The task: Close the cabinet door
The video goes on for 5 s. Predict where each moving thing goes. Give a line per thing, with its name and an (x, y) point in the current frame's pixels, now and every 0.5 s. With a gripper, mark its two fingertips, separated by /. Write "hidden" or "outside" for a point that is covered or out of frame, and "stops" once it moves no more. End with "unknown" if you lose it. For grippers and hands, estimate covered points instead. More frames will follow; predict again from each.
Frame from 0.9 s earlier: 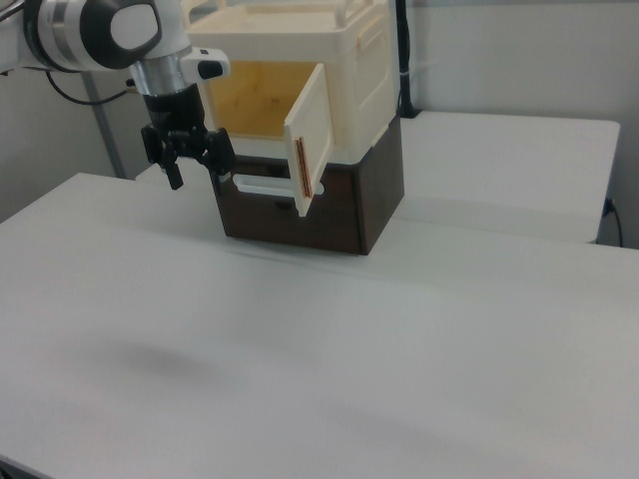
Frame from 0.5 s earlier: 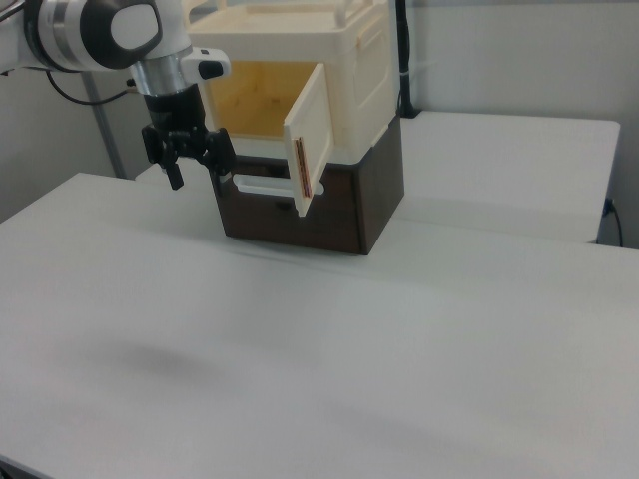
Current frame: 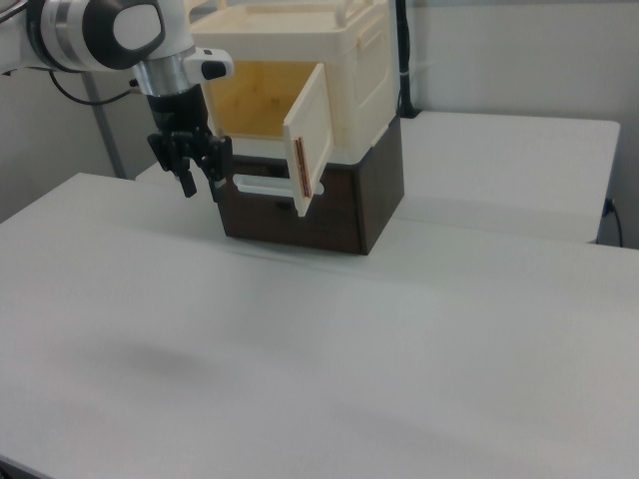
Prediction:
cream cabinet door: (310, 137) (310, 137) (310, 137) (310, 137) (310, 137) (287, 131) (260, 124) (262, 116) (265, 109) (267, 101) (268, 101)
gripper: (220, 199)/(194, 195) (208, 198)/(208, 198) (232, 136)/(232, 136) (290, 92)/(290, 92) (329, 118)/(328, 117) (290, 120)/(290, 120) (270, 110)/(270, 110) (268, 89)/(268, 89) (269, 91)/(269, 91) (247, 156)/(247, 156) (214, 187)/(211, 187)

